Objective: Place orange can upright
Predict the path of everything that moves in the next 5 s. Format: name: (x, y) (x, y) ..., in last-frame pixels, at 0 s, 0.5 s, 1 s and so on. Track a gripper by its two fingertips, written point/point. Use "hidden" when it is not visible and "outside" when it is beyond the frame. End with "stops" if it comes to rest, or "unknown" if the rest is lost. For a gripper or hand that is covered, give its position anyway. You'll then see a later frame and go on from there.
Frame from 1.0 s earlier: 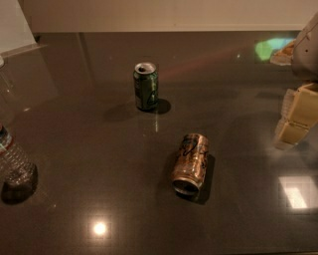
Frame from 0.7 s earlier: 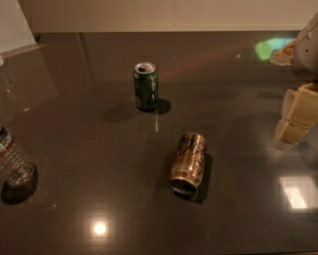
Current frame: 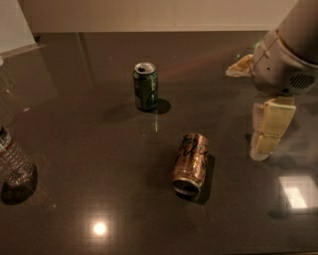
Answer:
orange can: (191, 164) (190, 164) (189, 164) (191, 164) (190, 164) (190, 164) (189, 163) (189, 163) (184, 155) (178, 145) (171, 136)
robot gripper: (226, 73)/(256, 158) (191, 85)/(242, 168) (161, 103)/(235, 182) (143, 131)/(233, 191) (140, 148)/(233, 191) (144, 157)/(229, 188) (155, 161)/(218, 183) (165, 165)/(207, 178) (163, 159)/(197, 172) (158, 145)/(189, 164) (151, 137)/(177, 157)

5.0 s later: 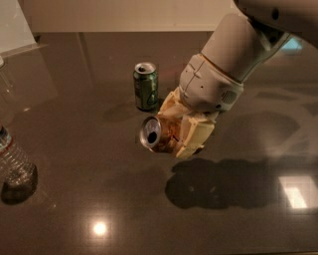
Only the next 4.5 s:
orange can: (171, 136) (164, 133) (162, 132) (164, 133) (167, 133) (170, 135) (173, 138) (175, 141) (175, 143) (176, 143)
robot gripper: (151, 137)/(177, 157) (145, 137)/(161, 153) (146, 133)/(155, 149) (151, 130)/(155, 149) (157, 128)/(160, 149) (161, 129)/(162, 150) (164, 131)/(165, 154) (166, 134)/(166, 157) (167, 136)/(168, 159) (168, 136)/(168, 159)

